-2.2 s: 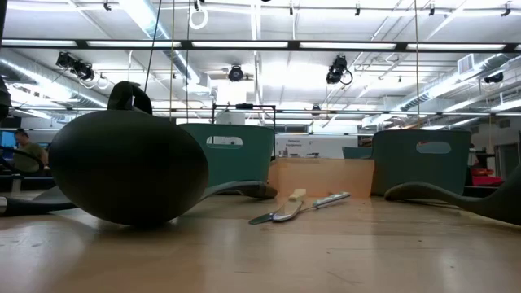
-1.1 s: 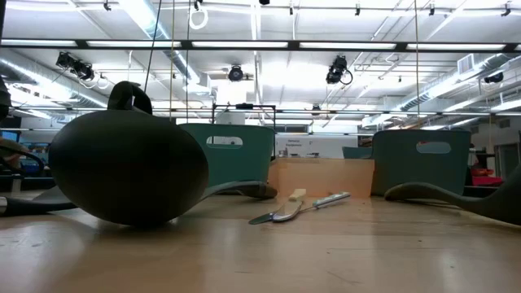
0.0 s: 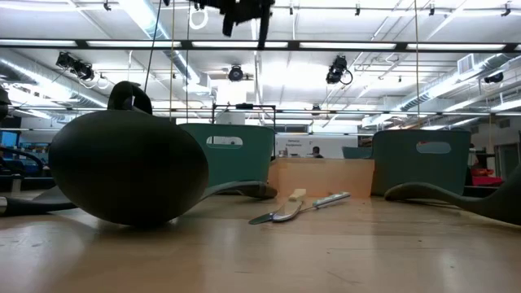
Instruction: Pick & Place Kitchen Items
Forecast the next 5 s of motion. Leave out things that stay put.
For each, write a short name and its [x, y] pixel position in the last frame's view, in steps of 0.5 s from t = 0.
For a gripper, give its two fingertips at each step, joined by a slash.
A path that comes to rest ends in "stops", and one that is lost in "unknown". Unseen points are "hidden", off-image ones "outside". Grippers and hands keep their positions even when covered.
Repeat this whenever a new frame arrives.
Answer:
black slotted spatula: [265, 13] [251, 34] [248, 44] [247, 42] [239, 70] [226, 91] [219, 103] [218, 112] [216, 119] [215, 123] hidden
large black serving spoon: [137, 169] [137, 169] [137, 169] [137, 169] [137, 169] [137, 169] [137, 169] [137, 169] [158, 169] [185, 168] [201, 168]
robot's left gripper: [271, 12]/[273, 3] [257, 45]/[261, 37] [244, 69]/[248, 62] [245, 63]/[250, 52] [235, 87]/[240, 75] [219, 91]/[224, 78] [203, 97]/[209, 83] [202, 104]/[210, 89] [203, 107]/[211, 93] [224, 78]/[228, 63] [226, 32]/[225, 18]

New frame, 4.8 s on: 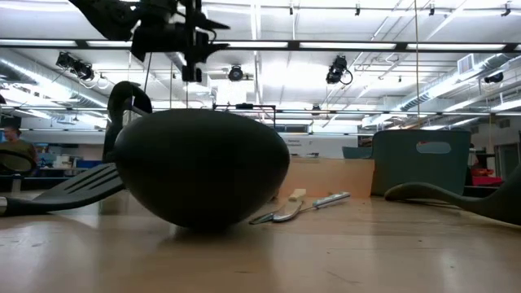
robot's left gripper: [228, 42]/[228, 27] [226, 22]/[225, 10] [229, 26]/[226, 4] [232, 16]/outside [223, 19]/[227, 2] [228, 14]/outside outside [221, 6]/outside [216, 26]/[219, 1] [196, 65]/[211, 36] [206, 106]/[241, 82]
robot's right gripper: outside outside outside outside outside outside/[337, 1] outside stops

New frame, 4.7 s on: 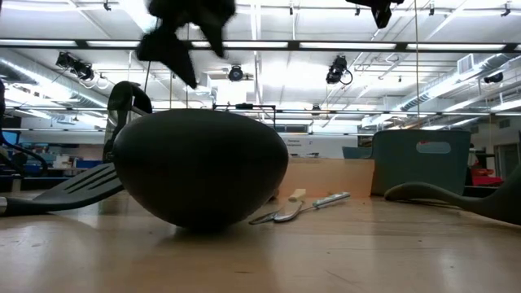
robot's left gripper: [196, 88]/[222, 60] [203, 110]/[238, 88] [194, 114]/[230, 96] [190, 115]/[228, 99] [190, 128]/[229, 114] [191, 131]/[230, 119] [195, 132]/[233, 121] [196, 133]/[234, 122] [197, 137]/[235, 128] [199, 152]/[238, 144] [207, 170]/[248, 164]

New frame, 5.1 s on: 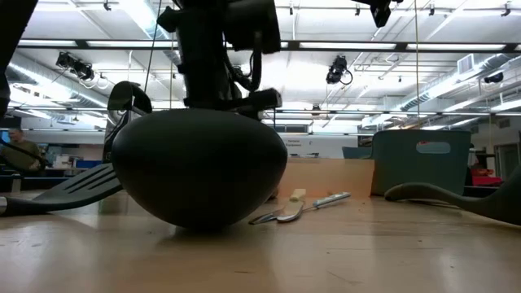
black slotted spatula: hidden hidden hidden hidden hidden [252, 123] [254, 122] [251, 109] [245, 87] [234, 78] [219, 87]
robot's left gripper: [204, 173]/[245, 167] [213, 171]/[240, 166] [217, 170]/[237, 167] [218, 170]/[236, 167] [226, 161]/[244, 157] [229, 142]/[246, 139] [231, 138]/[245, 135] [234, 121]/[244, 118] [235, 84]/[244, 81] [217, 65]/[225, 62] [197, 77]/[205, 75]

